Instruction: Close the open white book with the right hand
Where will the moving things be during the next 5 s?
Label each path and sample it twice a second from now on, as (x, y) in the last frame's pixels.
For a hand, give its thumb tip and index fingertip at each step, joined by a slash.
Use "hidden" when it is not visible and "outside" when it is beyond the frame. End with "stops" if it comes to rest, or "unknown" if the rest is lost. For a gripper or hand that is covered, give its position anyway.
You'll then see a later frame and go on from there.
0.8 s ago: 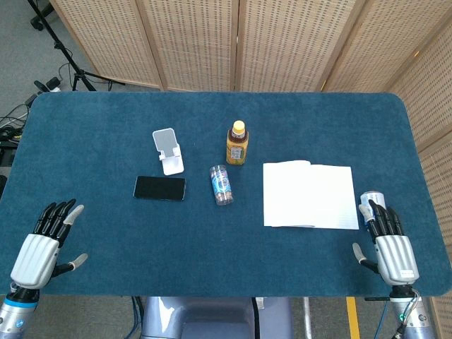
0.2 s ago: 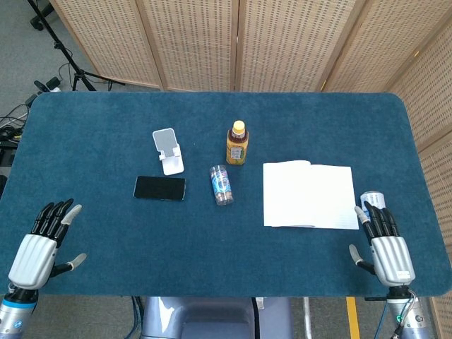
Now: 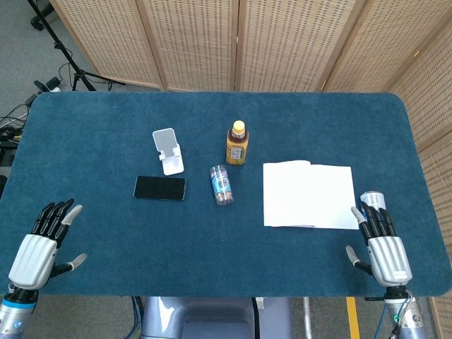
right robot hand: (347, 247)/(352, 208) (319, 244)/(321, 205) (299, 239)/(300, 198) (286, 234)/(287, 192) (285, 231)/(287, 189) (284, 230)/(287, 188) (286, 229)/(289, 187) (287, 229)/(289, 188) (286, 228)/(289, 187) (285, 227)/(290, 187) (287, 223)/(294, 186)

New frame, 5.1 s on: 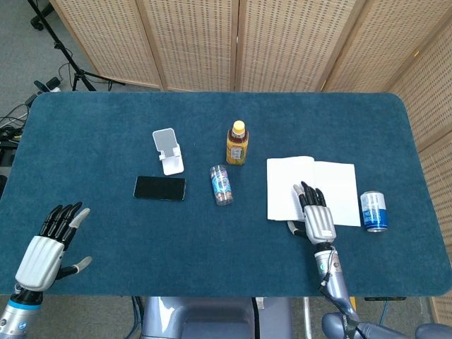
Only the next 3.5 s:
white book with yellow spine: (313, 191) (315, 188) (320, 184) (326, 182) (335, 181) (338, 181) (339, 184) (340, 187)
left robot hand: (91, 258)/(89, 209) (91, 257)/(88, 209) (91, 257)/(88, 208) (91, 257)/(87, 209) (91, 257)/(87, 209) (89, 257)/(85, 209) (88, 254)/(83, 206) (87, 252)/(81, 203)
right robot hand: (288, 222)/(295, 186) (292, 219)/(299, 184) (299, 214)/(310, 180) (307, 210)/(320, 178) (318, 207)/(332, 177) (332, 209)/(346, 178) (343, 222)/(355, 187) (355, 235)/(363, 196)

